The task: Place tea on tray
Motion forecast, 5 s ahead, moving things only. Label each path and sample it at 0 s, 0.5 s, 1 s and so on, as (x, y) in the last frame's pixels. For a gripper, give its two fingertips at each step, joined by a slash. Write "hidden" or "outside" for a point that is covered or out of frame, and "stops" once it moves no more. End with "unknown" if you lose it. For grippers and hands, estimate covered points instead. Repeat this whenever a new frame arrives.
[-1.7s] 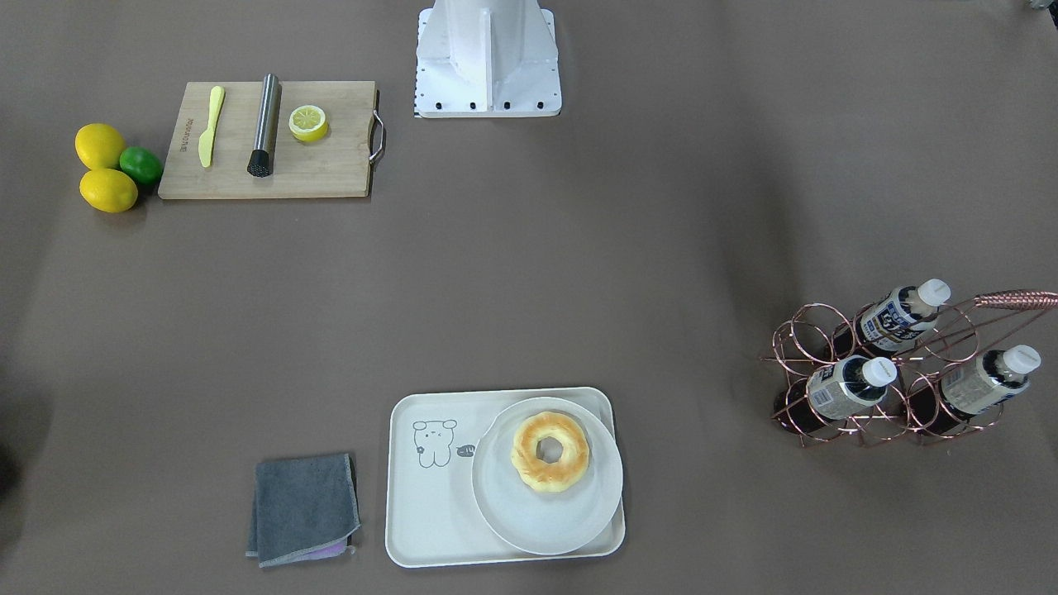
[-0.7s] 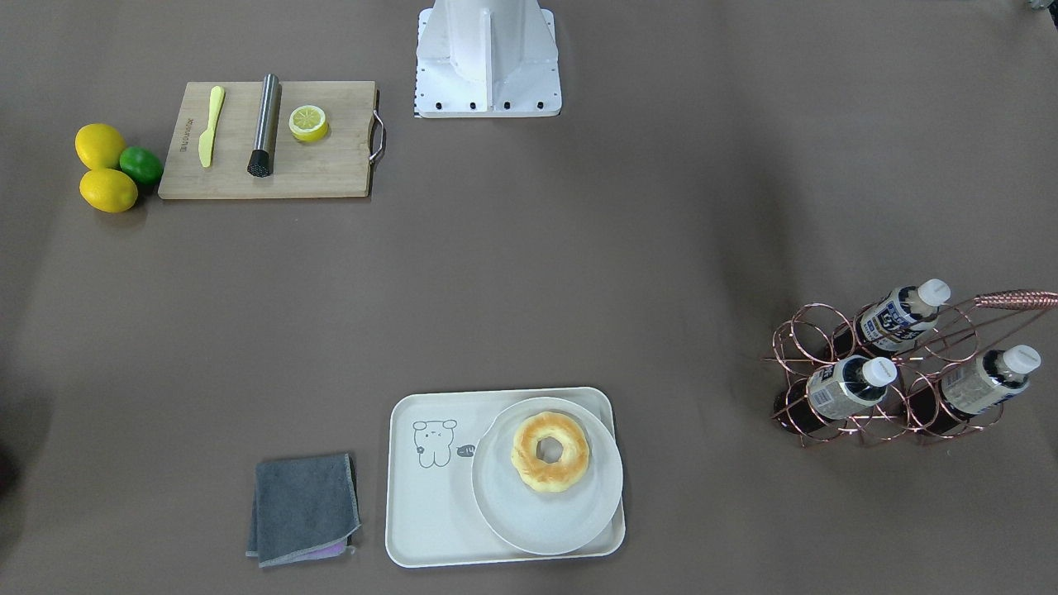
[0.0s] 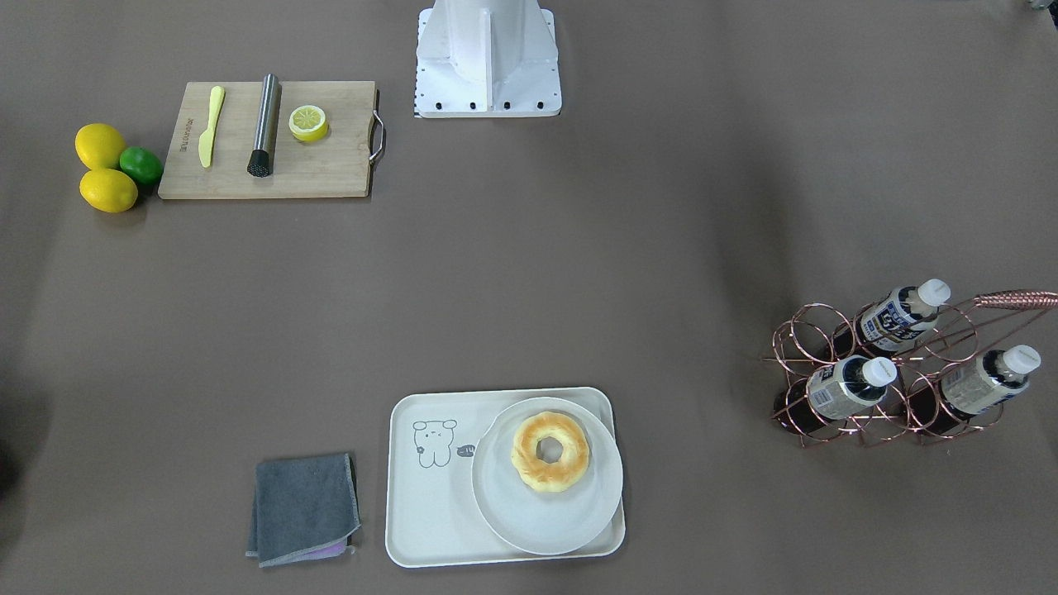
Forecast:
robot's left gripper: outside outside outside outside outside outside outside outside/(1022, 193) (1009, 224)/(938, 215) (977, 266)/(907, 262) (971, 291)/(905, 286)

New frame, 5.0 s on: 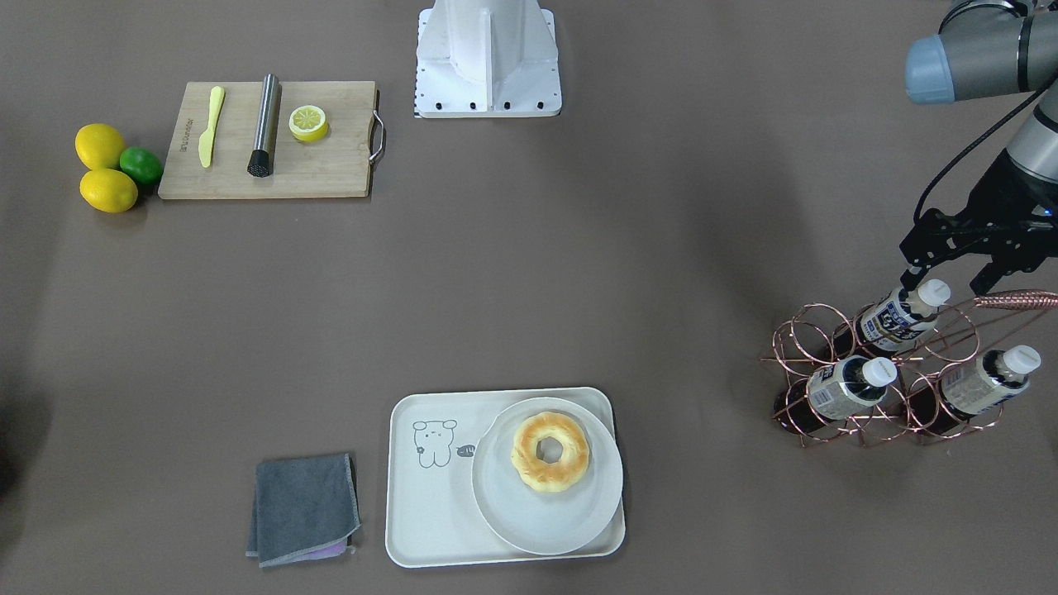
tea bottle with white cap: (888, 322) (888, 322) (888, 322) (888, 322) (892, 321) (910, 318) (926, 301) (938, 258) (871, 224) (777, 194) (684, 182)
robot's left gripper: (971, 291)/(905, 285) (953, 292)/(895, 287) (948, 293)/(893, 287) (932, 295)/(904, 292) (933, 293)/(908, 290) (974, 290)/(948, 287) (1017, 263)/(988, 259) (1014, 219)/(984, 214) (940, 165)/(914, 159) (826, 140)/(802, 134) (731, 138)/(705, 134)

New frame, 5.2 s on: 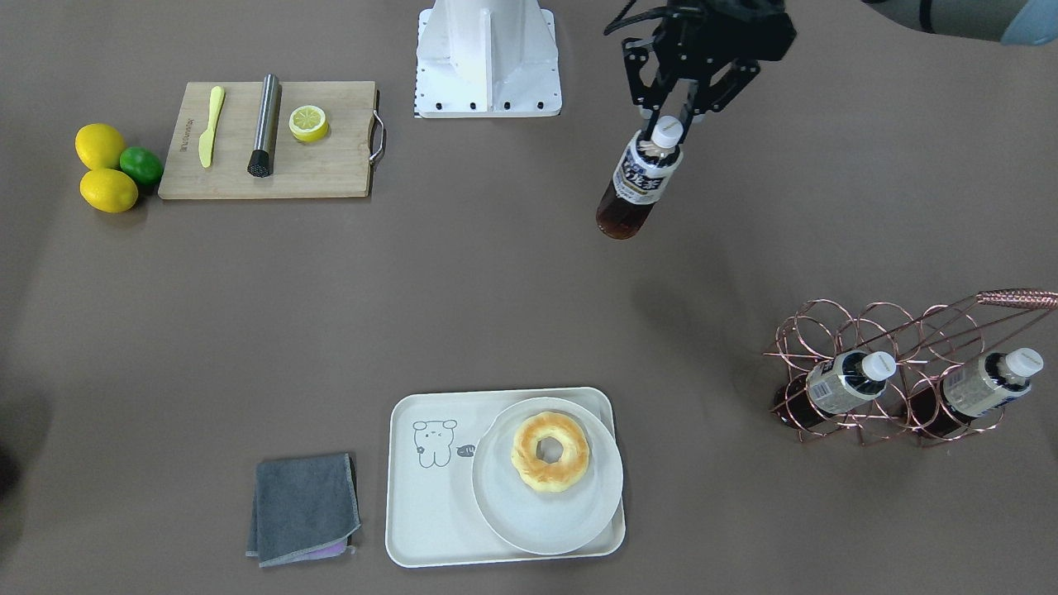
tea bottle with white cap: (638, 182) (573, 204) (528, 221) (517, 227) (506, 233) stops
robot's left gripper: (671, 140)/(644, 137) (591, 157)/(565, 156) (540, 183)/(514, 182) (515, 199)/(491, 198) (517, 199)/(493, 198) (516, 199)/(492, 198) (514, 199)/(491, 198) (530, 201)/(481, 197) (538, 197)/(472, 190) (581, 208)/(509, 197) (678, 239)/(604, 225)

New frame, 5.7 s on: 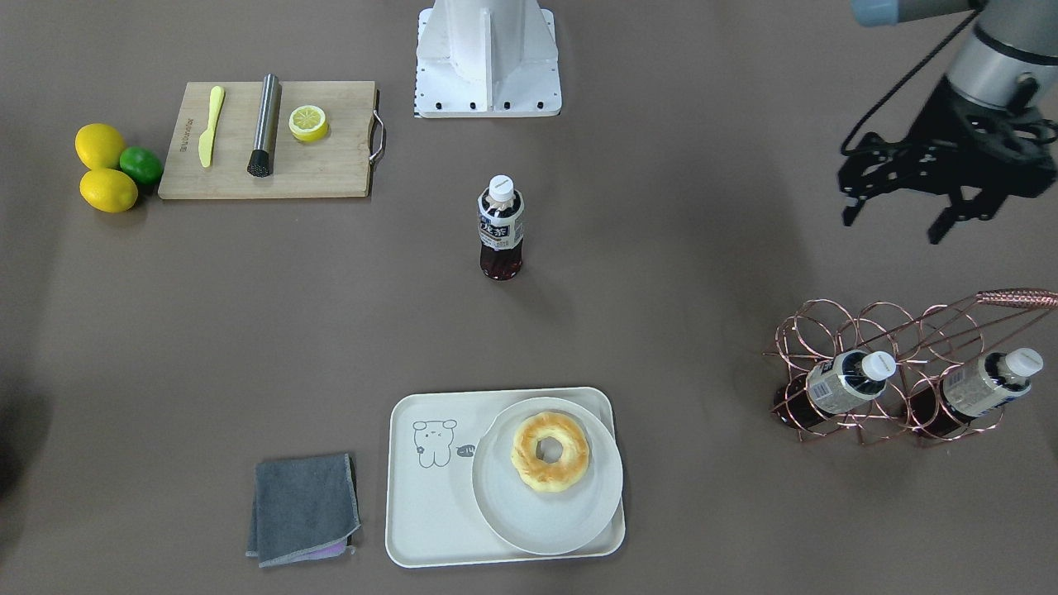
robot's left gripper: (914, 239)/(836, 223) outside/(1010, 219) outside outside outside outside outside outside stops
robot's right gripper: outside outside (18, 238)/outside (277, 224)/(196, 236) (417, 193)/(340, 201) (489, 180)/(417, 185) (517, 182)/(447, 185) (518, 184)/(452, 187) (507, 194)/(465, 196) (511, 197)/(472, 198) (515, 198)/(477, 199)

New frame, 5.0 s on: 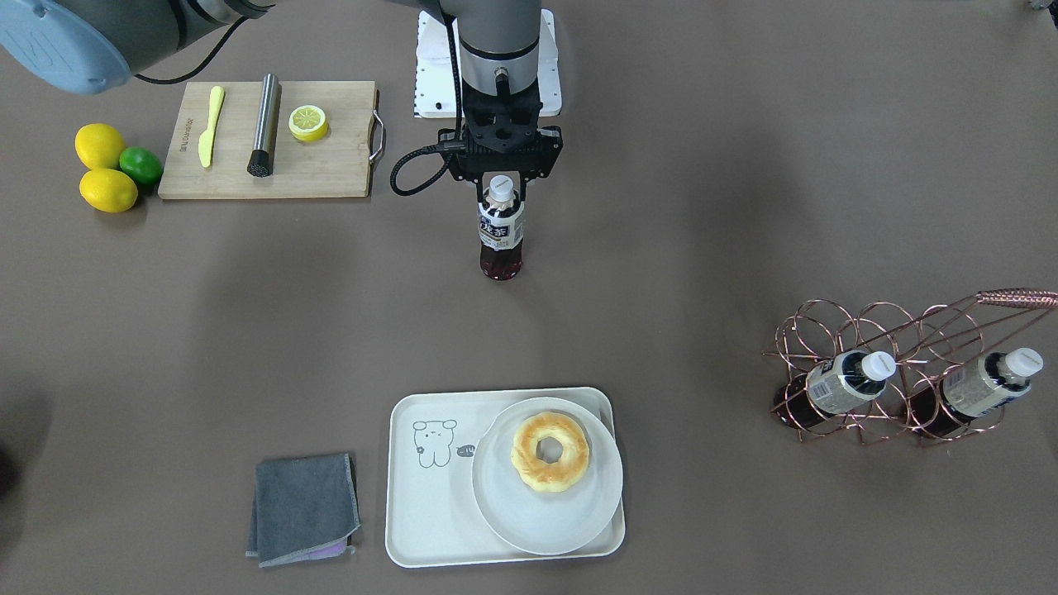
tea bottle with white cap: (501, 231) (500, 231) (488, 255) (470, 291) (454, 342) (438, 398) (423, 454) stops
robot's right gripper: (515, 198)/(477, 200) (510, 198)/(480, 199) (500, 207)/(475, 207) (480, 249)/(451, 248) (424, 370)/(390, 371) (390, 448)/(357, 449) (418, 455)/(387, 458) (425, 454)/(394, 456) (425, 452)/(395, 455) (437, 446)/(393, 450) (447, 414)/(356, 422)

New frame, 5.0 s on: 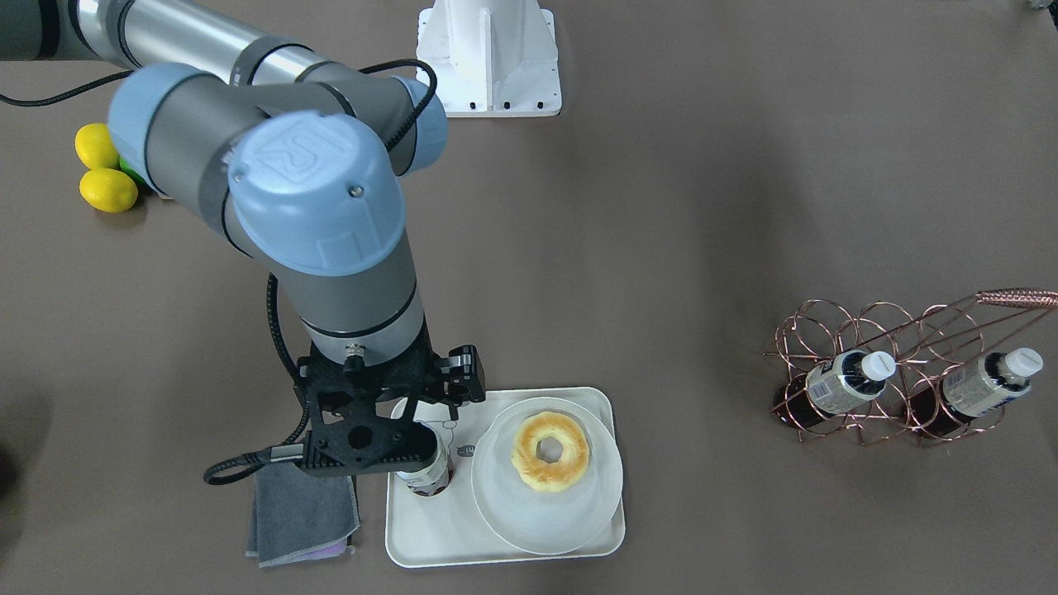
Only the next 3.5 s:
robot's right gripper: (449, 417)/(358, 425) (278, 325)/(180, 327) outside outside outside outside outside outside

